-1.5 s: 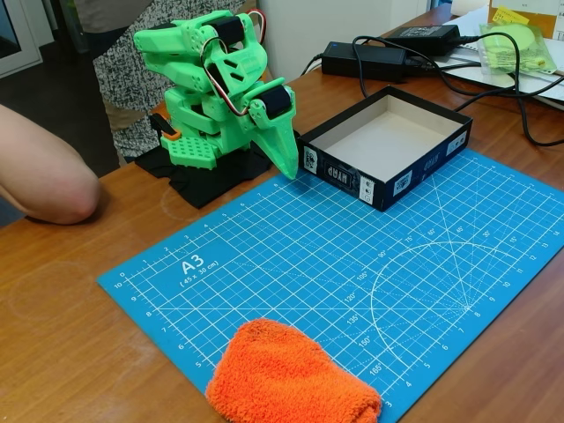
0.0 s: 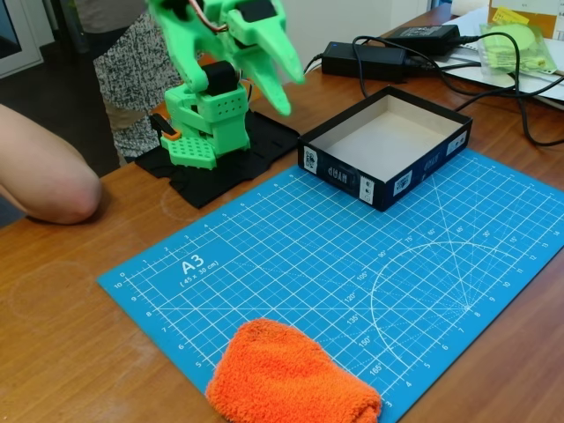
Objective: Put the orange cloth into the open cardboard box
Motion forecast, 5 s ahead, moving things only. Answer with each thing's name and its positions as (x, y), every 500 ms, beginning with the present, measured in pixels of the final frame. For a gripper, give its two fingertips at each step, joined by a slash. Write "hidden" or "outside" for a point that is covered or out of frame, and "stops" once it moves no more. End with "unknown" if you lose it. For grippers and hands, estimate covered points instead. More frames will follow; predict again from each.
orange cloth: (289, 381) (289, 381) (289, 381) (289, 381) (282, 378) (303, 318) (381, 187) (434, 94) (414, 37) (390, 106) (377, 135)
gripper: (290, 117)/(300, 101) (235, 255)/(241, 279) (229, 321)/(236, 354) (278, 333)/(299, 367) (277, 338)/(278, 339) (246, 287)/(246, 288) (358, 133)/(358, 133) (423, 42)/(423, 42) outside outside outside

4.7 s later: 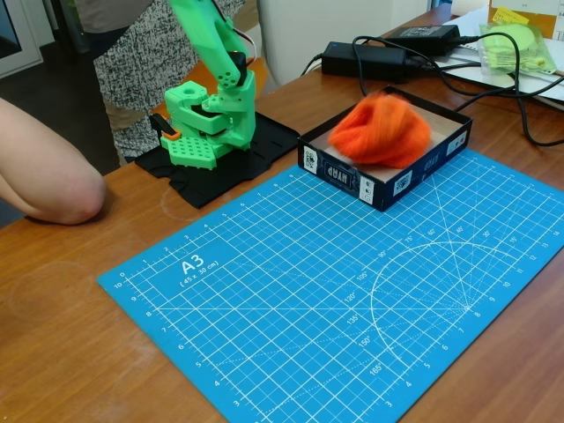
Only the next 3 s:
orange cloth: (381, 133) (375, 136) (368, 138) stops
gripper: outside (368, 30)/outside (275, 142)/(276, 141) (293, 174)/(294, 174) (291, 175)/(291, 175) stops

